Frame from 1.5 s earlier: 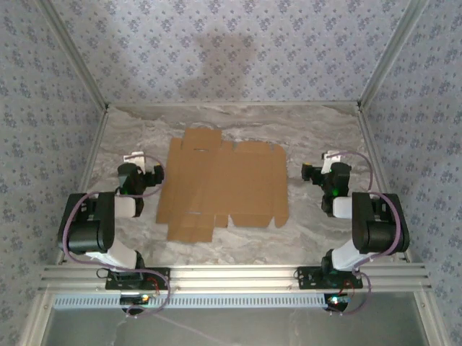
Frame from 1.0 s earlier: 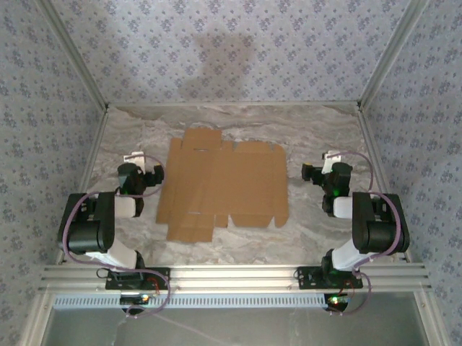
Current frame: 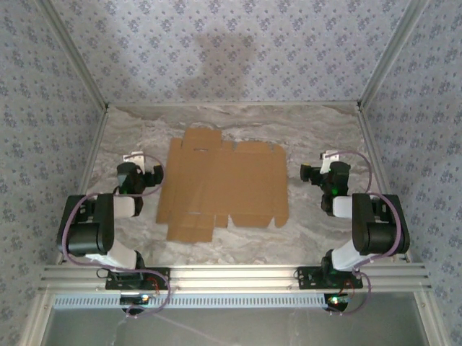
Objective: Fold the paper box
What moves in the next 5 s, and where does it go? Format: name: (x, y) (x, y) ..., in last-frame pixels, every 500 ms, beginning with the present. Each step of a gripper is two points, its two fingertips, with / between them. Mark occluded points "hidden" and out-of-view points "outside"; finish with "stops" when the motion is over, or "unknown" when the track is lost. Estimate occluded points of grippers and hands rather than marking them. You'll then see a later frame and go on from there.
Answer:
robot's left gripper: (133, 167)/(157, 165) (142, 122)/(170, 119) (133, 173)/(151, 157) (164, 177)/(177, 166) (183, 177)/(197, 168) (193, 153)/(207, 145) (200, 150)/(216, 146) (160, 173)/(171, 164) (160, 174)/(169, 167) (157, 172)/(167, 166) (159, 168)/(169, 163)
robot's right gripper: (306, 164)/(330, 165) (272, 117)/(302, 110) (266, 140)/(288, 143) (272, 167)/(286, 170) (271, 172)/(279, 174) (253, 205)/(263, 204) (244, 135)/(259, 138) (259, 120)/(273, 126) (260, 123)/(271, 130) (255, 129)/(264, 136) (259, 126)/(263, 137)

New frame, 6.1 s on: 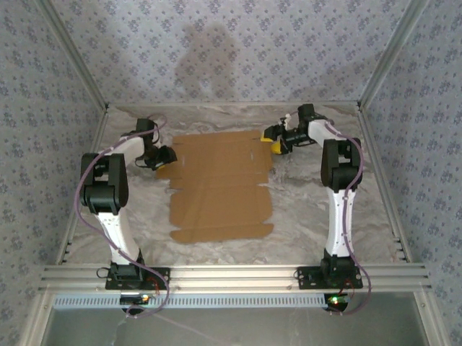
flat brown cardboard box blank: (219, 184) (219, 184) (235, 160) (231, 160) (227, 159) (225, 160) (223, 161) (224, 163) (226, 166) (229, 169) (226, 174)
robot's left gripper: (165, 165)/(174, 161) (166, 165)/(175, 161) (161, 136)/(175, 133) (196, 95)/(208, 110) (206, 101)/(213, 118) (203, 100)/(208, 117) (191, 102)/(198, 120) (201, 115)/(203, 120) (202, 123)/(202, 123) (206, 125)/(206, 125) (216, 128)/(216, 128)
robot's right gripper: (261, 140)/(268, 149) (268, 152)/(272, 154) (283, 133)/(284, 134) (277, 131)/(277, 130) (272, 133)/(272, 132) (272, 135)/(272, 134) (269, 138)/(269, 137) (269, 139)/(269, 138) (270, 142)/(276, 128) (280, 126)/(291, 118) (275, 114)/(282, 124)

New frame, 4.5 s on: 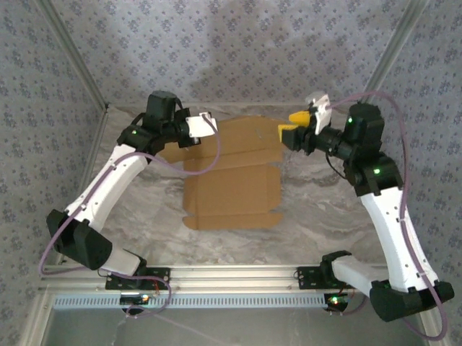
flat brown cardboard box blank: (229, 169) (226, 174) (225, 142) (226, 126) (224, 128) (223, 128) (219, 130) (214, 133) (205, 142) (198, 149) (194, 154)
robot's left gripper: (206, 125)/(206, 125) (216, 128)/(216, 128) (213, 99)/(213, 99) (219, 120)/(219, 120) (216, 129)/(216, 129) (218, 131)/(218, 131) (217, 133)/(217, 133) (218, 137)/(218, 137) (218, 146)/(218, 146) (218, 156)/(218, 156) (221, 158)/(221, 158)
robot's right gripper: (279, 127)/(290, 118) (275, 114)/(282, 124) (272, 110)/(278, 125) (285, 98)/(293, 113) (270, 137)/(280, 149) (265, 129)/(273, 141) (271, 131)/(280, 142) (258, 149)/(267, 161) (256, 139)/(262, 150) (250, 133)/(256, 145) (249, 141)/(256, 149)

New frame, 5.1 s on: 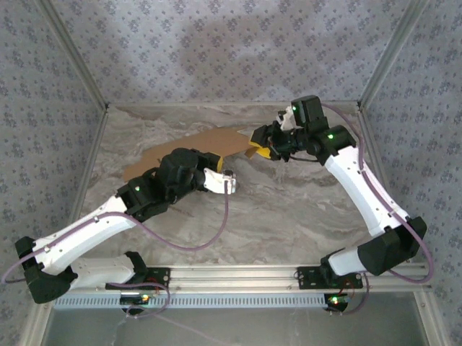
flat brown cardboard box blank: (193, 154) (193, 155) (199, 149) (216, 154) (221, 177) (224, 182) (222, 182) (220, 182) (220, 185) (217, 187) (211, 198)
robot's left gripper: (221, 159)/(221, 159) (222, 163)/(222, 163) (219, 134)/(219, 134) (212, 100)/(212, 100) (223, 120)/(223, 120) (221, 128)/(221, 128) (220, 126)/(220, 126) (217, 125)/(217, 125) (218, 129)/(218, 129) stops
robot's right gripper: (249, 143)/(255, 149) (251, 145)/(251, 146) (261, 113)/(271, 125) (280, 135)/(290, 131) (262, 163)/(272, 158) (270, 167)/(284, 166) (268, 178)/(283, 177) (260, 179)/(271, 178) (262, 171)/(271, 170) (263, 177)/(273, 177) (257, 178)/(261, 178)

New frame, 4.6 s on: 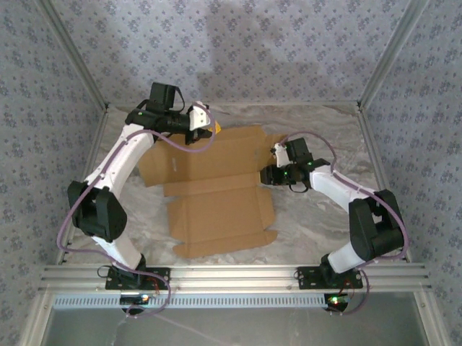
flat brown cardboard box blank: (216, 187) (209, 202) (209, 202) (209, 202) (209, 202) (208, 203) (207, 205) (207, 206) (212, 203) (217, 199) (218, 199)
robot's left gripper: (220, 130)/(220, 130) (221, 131)/(221, 131) (210, 128)/(210, 128) (172, 168)/(172, 168) (171, 179)/(171, 179) (170, 178)/(170, 178) (171, 177)/(171, 177) (173, 176)/(173, 176) (181, 176)/(181, 176) (185, 177)/(185, 177) (185, 177)/(185, 177)
robot's right gripper: (261, 178)/(269, 178) (255, 179)/(260, 178) (261, 176)/(270, 177) (255, 178)/(266, 180) (250, 180)/(261, 183) (244, 182)/(250, 185) (249, 193)/(254, 194) (247, 196)/(250, 197) (256, 178)/(258, 177) (244, 182)/(251, 182) (241, 189)/(249, 191)

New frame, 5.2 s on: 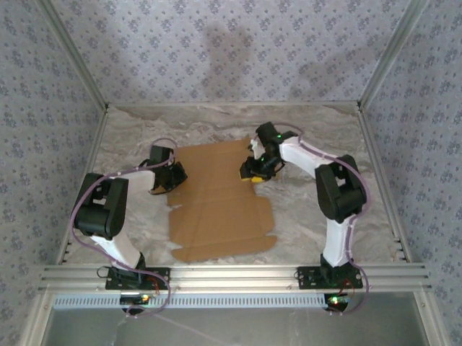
flat brown cardboard box blank: (217, 199) (218, 199) (218, 199) (220, 196) (224, 197) (234, 198) (239, 190) (239, 179) (235, 174) (231, 169) (229, 171)
robot's left gripper: (185, 177)/(185, 177) (189, 173)/(189, 173) (190, 167)/(191, 167) (203, 108)/(208, 111) (219, 134)/(221, 136) (221, 144)/(222, 145) (221, 143)/(221, 143) (219, 134)/(219, 134) (227, 129)/(227, 129) (225, 121)/(225, 121) (236, 135)/(236, 135)
robot's right gripper: (243, 179)/(252, 181) (246, 135)/(256, 135) (247, 141)/(247, 141) (249, 132)/(250, 132) (245, 134)/(246, 133) (250, 133)/(250, 132) (251, 125)/(251, 124) (250, 118)/(258, 114) (269, 122)/(274, 122) (262, 183)/(262, 184) (250, 189)/(250, 189)

